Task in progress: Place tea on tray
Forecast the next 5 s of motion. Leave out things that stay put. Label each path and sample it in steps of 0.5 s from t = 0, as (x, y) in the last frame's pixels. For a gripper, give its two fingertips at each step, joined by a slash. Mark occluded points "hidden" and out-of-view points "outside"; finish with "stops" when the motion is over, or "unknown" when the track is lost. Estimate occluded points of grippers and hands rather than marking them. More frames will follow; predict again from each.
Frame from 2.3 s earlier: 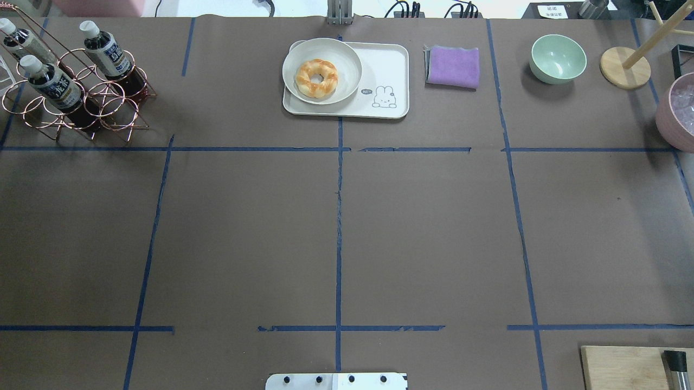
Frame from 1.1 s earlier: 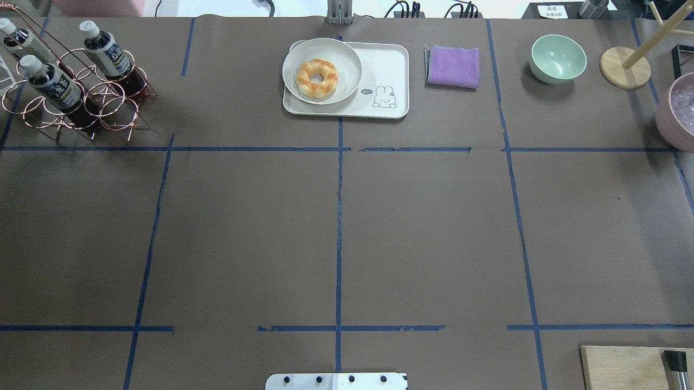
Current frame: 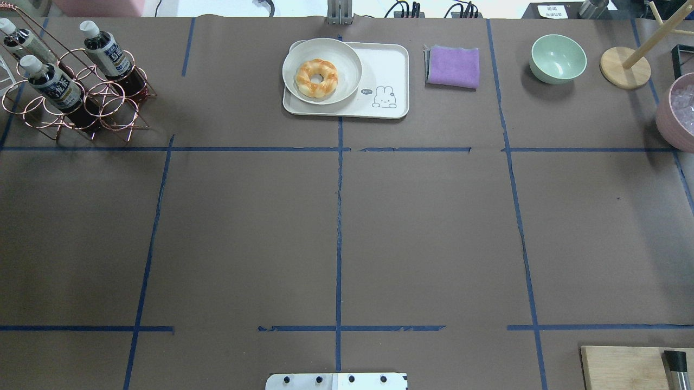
robot's left gripper: outside outside outside outside/(4, 72) outside/(26, 63) outside/(38, 57) (13, 63)/(54, 66) (21, 66)/(55, 69) (22, 66)/(53, 69) (19, 62)/(50, 65) (22, 59)/(49, 62)

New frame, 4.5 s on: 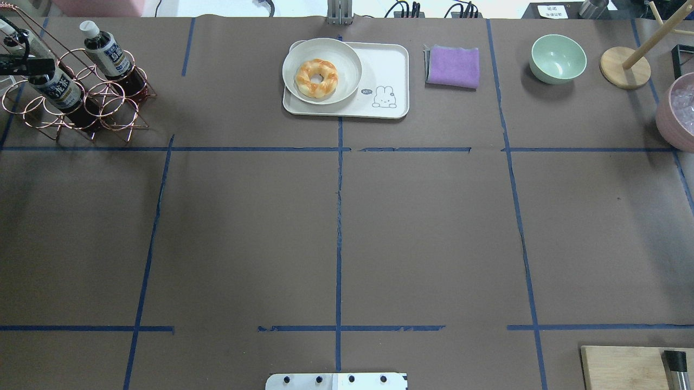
dark tea bottle with white cap: (63, 93) (63, 93) (63, 93) (58, 91) (47, 84) (41, 75) (35, 70) (38, 65) (137, 93) (234, 124) (305, 144)
robot's left gripper: (19, 61)/(50, 65) (22, 59)/(49, 62) (23, 60)/(47, 62) (25, 58)/(41, 60) outside/(15, 43) outside/(9, 35) outside outside (89, 34)/(111, 33) (211, 83)/(230, 82) (286, 100)/(304, 99)

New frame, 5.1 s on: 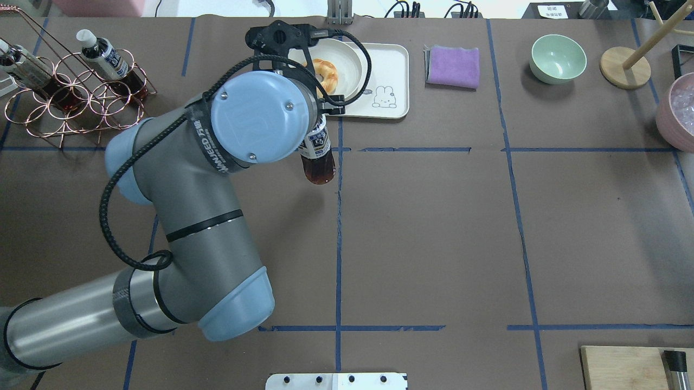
dark tea bottle with white cap: (316, 146) (330, 170) (334, 174) (338, 175) stops
robot's left gripper: (294, 104)/(312, 103) (315, 131)/(332, 131) (320, 140)/(337, 140) (315, 141)/(345, 141) (307, 136)/(357, 136) (251, 123)/(303, 120) (158, 123)/(210, 124) (73, 148)/(127, 152) (9, 171)/(67, 178) outside/(10, 178) outside
robot's right gripper: outside outside outside outside outside (693, 109)/outside (631, 103)/(672, 106) (539, 106)/(581, 114) (447, 116)/(498, 125) (391, 143)/(445, 152) (365, 160)/(419, 169)

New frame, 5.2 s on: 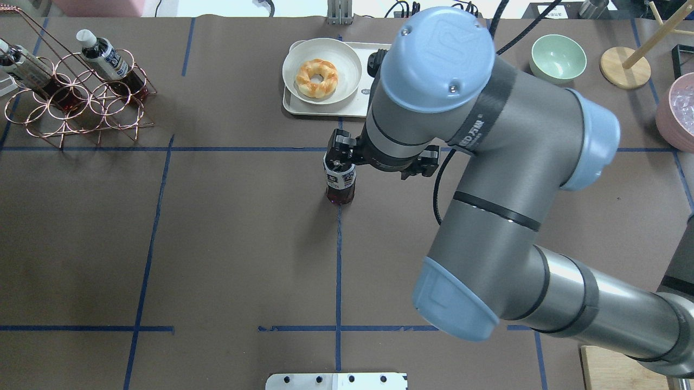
dark tea bottle with white cap: (340, 175) (340, 175) (340, 175) (340, 175) (340, 175) (340, 175) (340, 175) (342, 173) (348, 157) (359, 84) hidden
robot's right gripper: (346, 165)/(400, 173) (310, 156)/(360, 163) (312, 153)/(360, 156) (318, 149)/(361, 151) (320, 149)/(355, 151) (322, 147)/(353, 149) (322, 149)/(354, 150) (331, 150)/(348, 151) (341, 130)/(358, 132) (356, 52)/(373, 53) (368, 4)/(385, 6)

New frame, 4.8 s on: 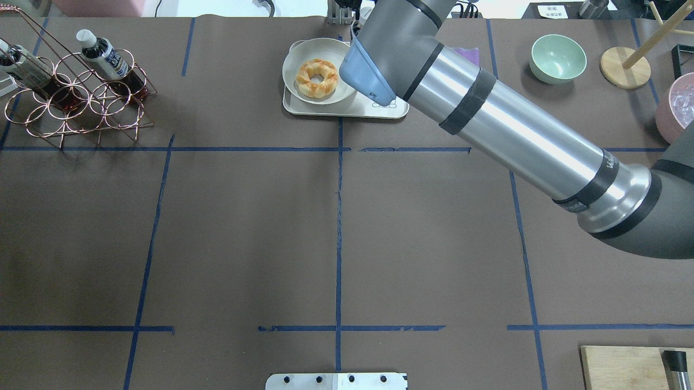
dark tea bottle with white cap: hidden (384, 36) (389, 42) (390, 44) (391, 45) (395, 49) stops
robot's right gripper: (360, 17)/(377, 19) outside/(396, 2) (385, 8)/(400, 9) (387, 11)/(402, 13) (387, 13)/(402, 14) (383, 15)/(410, 17) outside/(420, 4) (432, 22)/(480, 28) (545, 93)/(594, 89) (662, 113)/outside outside

